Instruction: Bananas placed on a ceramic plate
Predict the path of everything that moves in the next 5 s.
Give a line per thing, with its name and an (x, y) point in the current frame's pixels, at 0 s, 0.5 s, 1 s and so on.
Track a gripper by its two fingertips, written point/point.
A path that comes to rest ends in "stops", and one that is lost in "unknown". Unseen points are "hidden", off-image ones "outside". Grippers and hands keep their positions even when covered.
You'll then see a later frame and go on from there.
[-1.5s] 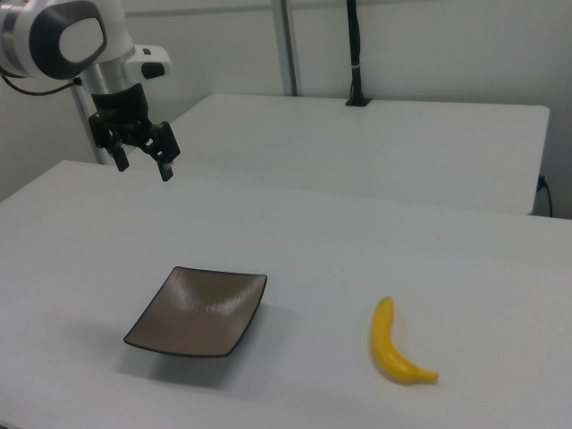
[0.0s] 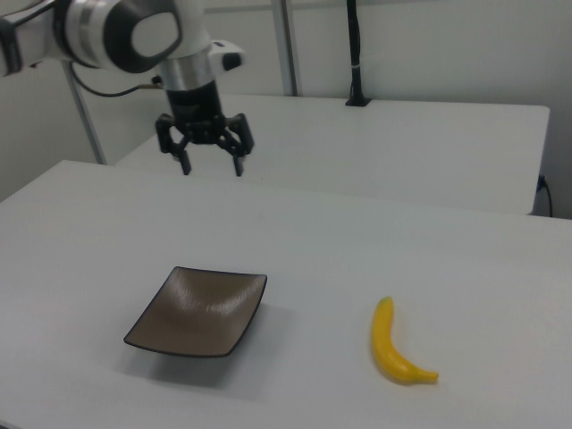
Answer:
yellow banana: (388, 352) (388, 352) (388, 352) (388, 352) (388, 352) (388, 352) (388, 352) (387, 351) (379, 344) (335, 293) (291, 247)
gripper: (238, 175)/(190, 175) (316, 204)/(267, 201) (367, 240)/(317, 235) (408, 266)/(357, 265) (407, 301)/(357, 299) (404, 327)/(355, 323) (406, 336)/(361, 334) (392, 341)/(375, 340) (390, 335)/(372, 335) (368, 284)/(351, 285) (295, 236)/(277, 237)

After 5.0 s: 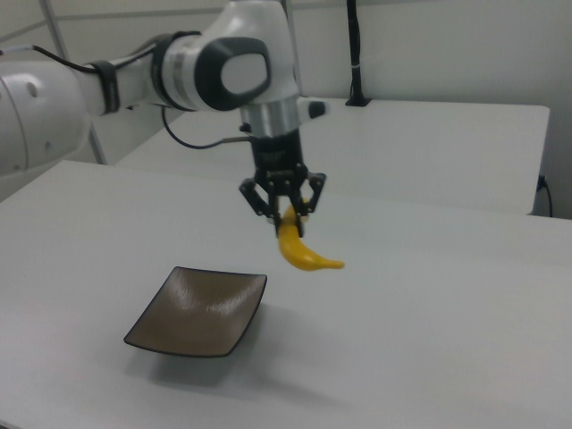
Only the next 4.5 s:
yellow banana: (295, 246) (253, 266) (210, 286) (195, 300) (193, 312) (191, 317) (189, 320) stops
gripper: (304, 237)/(286, 238) (239, 240)/(222, 240) (215, 283)/(201, 281) (211, 309)/(200, 305) (206, 319)/(197, 313) (208, 323)/(194, 314) (211, 313)/(187, 298) (196, 227)/(170, 214) (170, 182)/(138, 172) (173, 181)/(130, 174)

